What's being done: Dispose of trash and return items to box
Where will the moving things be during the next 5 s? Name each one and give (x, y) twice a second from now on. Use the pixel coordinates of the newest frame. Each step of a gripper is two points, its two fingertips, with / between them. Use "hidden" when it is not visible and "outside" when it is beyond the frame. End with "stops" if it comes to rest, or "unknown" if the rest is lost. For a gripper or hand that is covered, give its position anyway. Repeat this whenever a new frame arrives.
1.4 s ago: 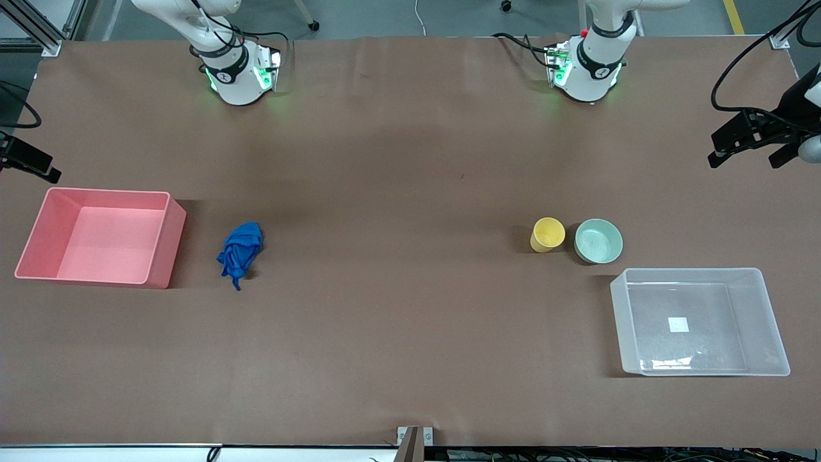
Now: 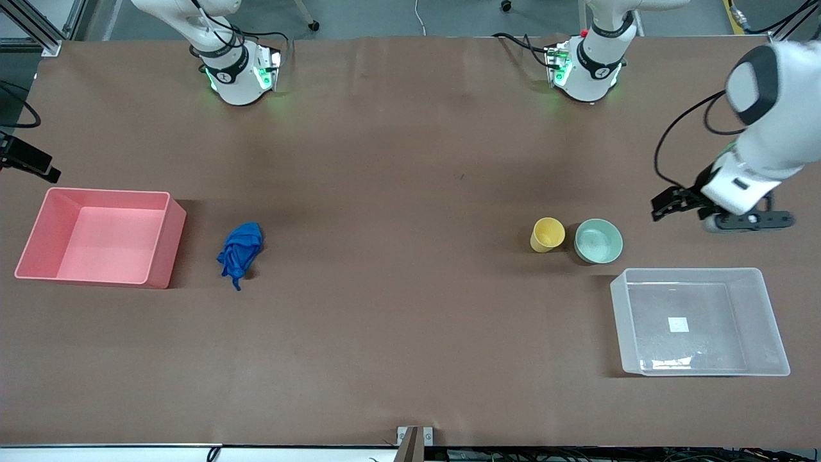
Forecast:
blue crumpled cloth: (240, 252) (240, 252) (240, 252) (240, 252) (240, 252) (240, 252) (242, 252) (222, 242) (189, 243) (156, 245) (133, 248)
mint green bowl: (598, 240) (598, 240) (598, 240) (604, 237) (613, 232) (650, 264) (681, 312) (666, 325) stops
robot's left gripper: (655, 219)/(696, 217) (618, 227)/(653, 225) (605, 235)/(637, 233) (612, 239)/(624, 238) (635, 233)/(636, 233) (676, 262)/(677, 262) (707, 314)/(708, 314) (689, 325)/(691, 325) (714, 320)/(740, 320) (704, 254)/(750, 257) (627, 210)/(667, 217)
robot's right gripper: (2, 170)/(55, 177) (2, 170)/(55, 177) (55, 190)/(106, 193) (168, 243)/(207, 243) (221, 252)/(255, 250) (226, 252)/(252, 251) (236, 253)/(240, 253) (210, 240)/(215, 240) (84, 223)/(89, 223) (108, 234)/(113, 234) (111, 244)/(131, 244)

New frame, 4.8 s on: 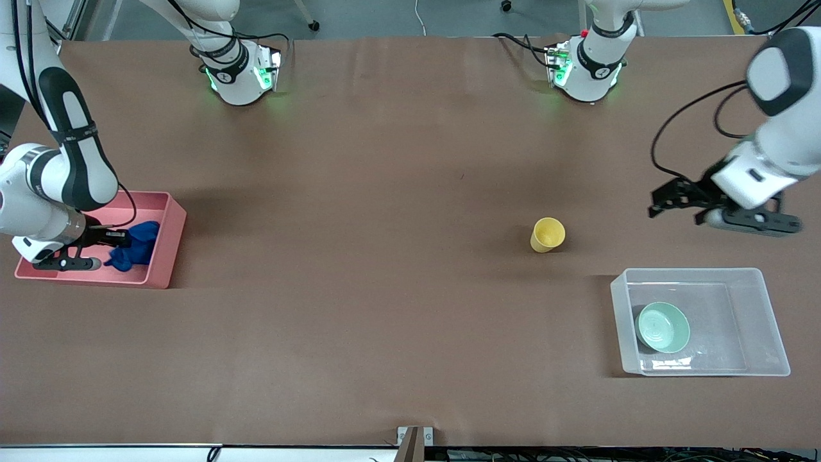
yellow cup: (548, 235) (548, 235) (548, 235) (564, 244) (607, 268) (651, 291) (682, 311) (675, 312) stops
robot's left gripper: (650, 215)/(693, 221) (590, 217)/(628, 225) (556, 235)/(588, 242) (557, 240)/(567, 242) (571, 234)/(572, 235) (652, 278)/(654, 279) (695, 313)/(697, 313) (689, 312)/(691, 312) (696, 326)/(721, 325) (723, 277)/(770, 279) (736, 188)/(792, 190)
robot's right gripper: (117, 243)/(128, 243) (81, 246)/(118, 246) (77, 218)/(121, 225) (2, 151)/(55, 159) outside/(54, 159) outside/(44, 159) stops

